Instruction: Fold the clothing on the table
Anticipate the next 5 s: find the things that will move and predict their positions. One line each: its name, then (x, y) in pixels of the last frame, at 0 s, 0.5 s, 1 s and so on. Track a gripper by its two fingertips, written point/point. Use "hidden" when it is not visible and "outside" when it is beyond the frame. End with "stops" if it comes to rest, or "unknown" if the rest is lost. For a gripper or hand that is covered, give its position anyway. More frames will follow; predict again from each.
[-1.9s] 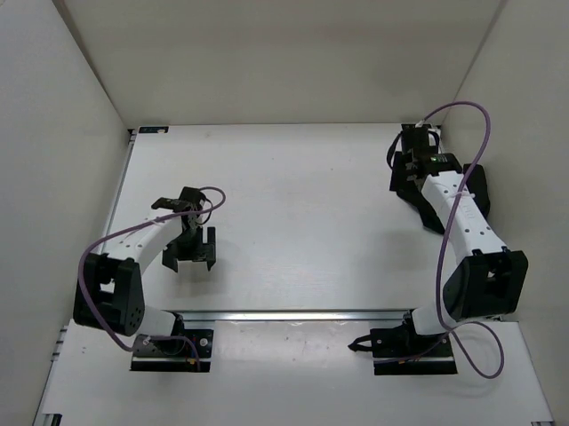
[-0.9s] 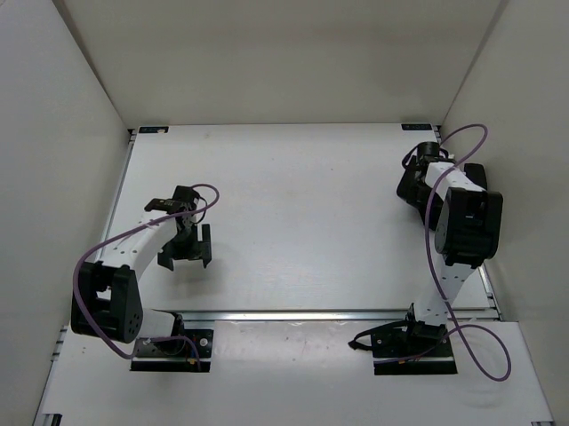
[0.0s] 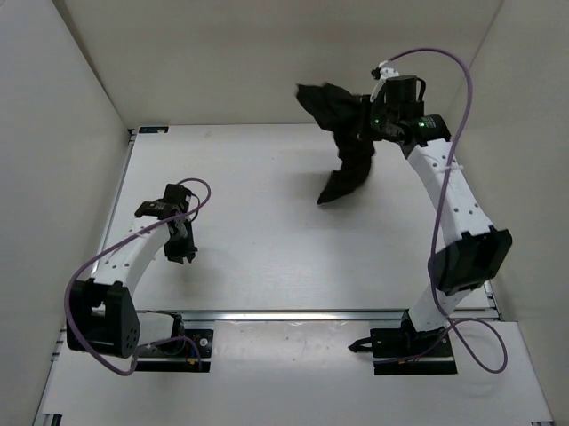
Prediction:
black pleated skirt: (342, 140) (312, 229) (311, 231) (311, 231) (310, 230) (317, 215) (314, 220) (306, 228) (301, 231) stops
robot's left gripper: (182, 261)/(191, 260) (179, 223)/(203, 216) (240, 282)/(265, 275) (277, 274)/(300, 261) (294, 273)/(294, 272) (276, 251)/(277, 251) (246, 265)/(247, 265) (241, 280)/(242, 280) (240, 282)/(241, 281) stops
robot's right gripper: (353, 131)/(353, 131) (350, 231)/(375, 235) (344, 237)/(369, 237) (331, 238)/(355, 237) (311, 225)/(334, 220) (331, 211)/(331, 211) (369, 216)/(386, 221) (295, 194)/(309, 192) (289, 202)/(298, 200) (291, 211)/(302, 208) (285, 213)/(297, 210)

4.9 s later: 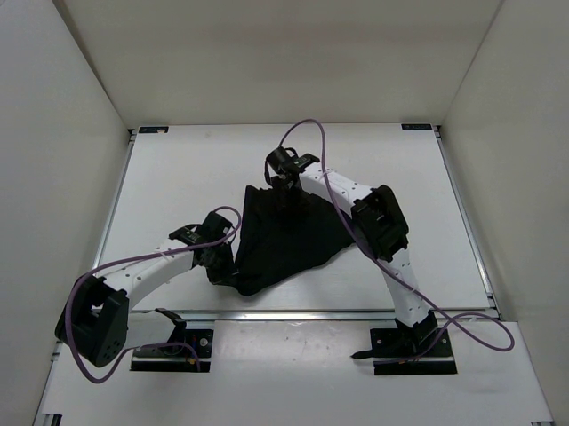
black pleated skirt: (298, 233) (294, 235) (294, 218) (299, 191) (292, 197) (286, 204) (293, 211) (293, 212) (293, 212) (296, 232) (300, 221)
robot's left gripper: (238, 285)/(239, 284) (238, 286)/(239, 286) (232, 279)/(233, 279) (217, 187)/(218, 186) (221, 160)/(221, 159) (204, 116)/(205, 115) (214, 282)/(234, 273) (224, 269)/(244, 260) (240, 264)/(240, 264) (236, 265)/(236, 265) (237, 232)/(238, 231)
robot's right gripper: (286, 213)/(297, 210) (277, 210)/(291, 206) (298, 213)/(298, 213) (354, 160)/(354, 160) (354, 164)/(354, 164) (346, 118)/(346, 118) (351, 246)/(370, 251) (348, 258)/(363, 264) (345, 258)/(345, 258) (351, 257)/(351, 257) (358, 250)/(358, 250)

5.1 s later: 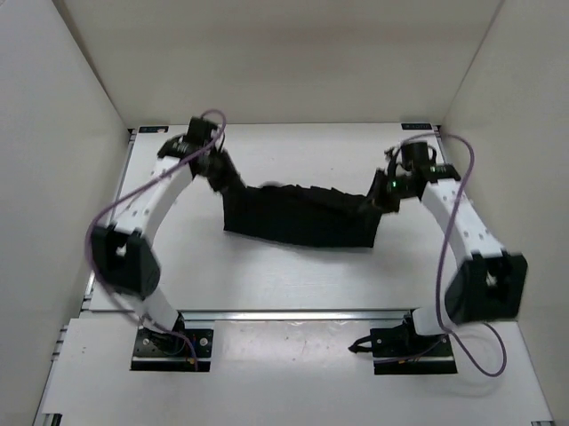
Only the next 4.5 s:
black pleated skirt: (300, 216) (301, 213) (302, 210) (311, 212) (301, 212) (286, 211) (284, 212) stops
robot's left gripper: (241, 193)/(247, 190) (224, 218)/(240, 203) (229, 235)/(244, 223) (239, 224)/(239, 224) (264, 241)/(264, 241) (261, 238)/(262, 238) (254, 241)/(264, 229) (221, 247)/(234, 231) (199, 230)/(215, 213) (200, 224)/(218, 210)
robot's right gripper: (359, 212)/(360, 213) (361, 202)/(382, 213) (359, 229)/(372, 240) (366, 237)/(366, 237) (339, 200)/(339, 200) (264, 213)/(264, 213) (259, 214)/(259, 214) (260, 239)/(260, 239) (249, 234)/(277, 226) (308, 227)/(338, 223)

